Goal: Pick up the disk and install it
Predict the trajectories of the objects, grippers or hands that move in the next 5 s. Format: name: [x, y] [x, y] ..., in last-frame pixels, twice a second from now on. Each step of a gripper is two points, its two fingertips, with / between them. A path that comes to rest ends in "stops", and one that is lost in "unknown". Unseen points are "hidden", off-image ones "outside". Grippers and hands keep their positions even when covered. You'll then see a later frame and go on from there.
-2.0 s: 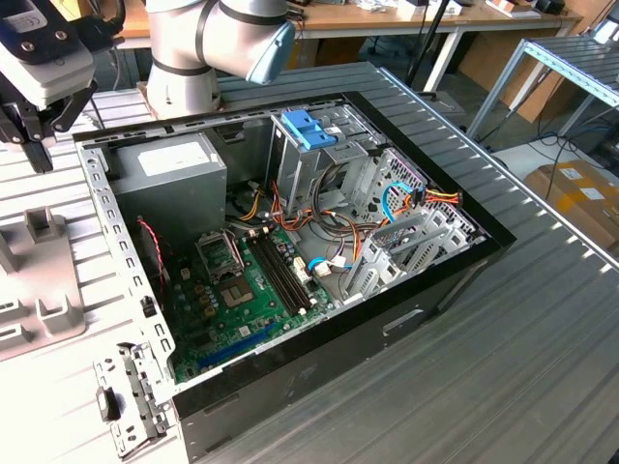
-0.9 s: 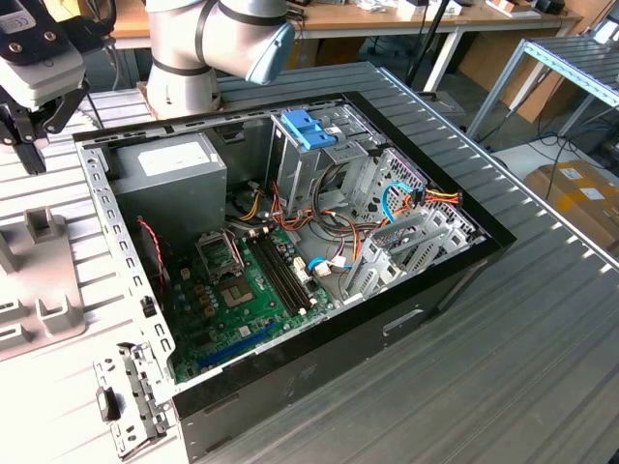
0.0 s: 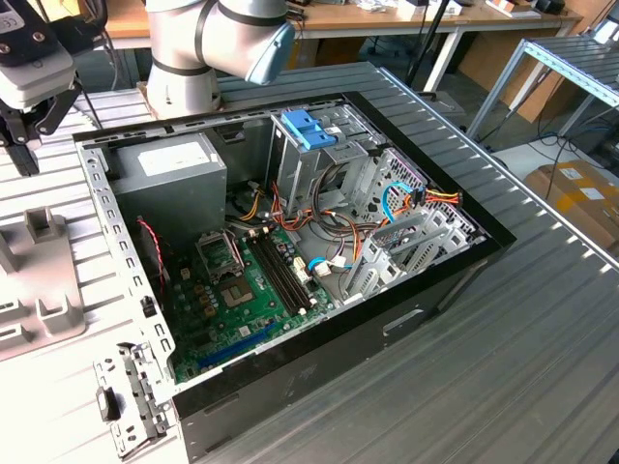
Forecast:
gripper: [43, 182]/[42, 183] [38, 184]/[37, 184] [33, 185]/[32, 185] [27, 187]/[26, 187] [19, 189]/[19, 189] [4, 194]/[3, 195] [1, 195]/[1, 195] outside outside outside outside

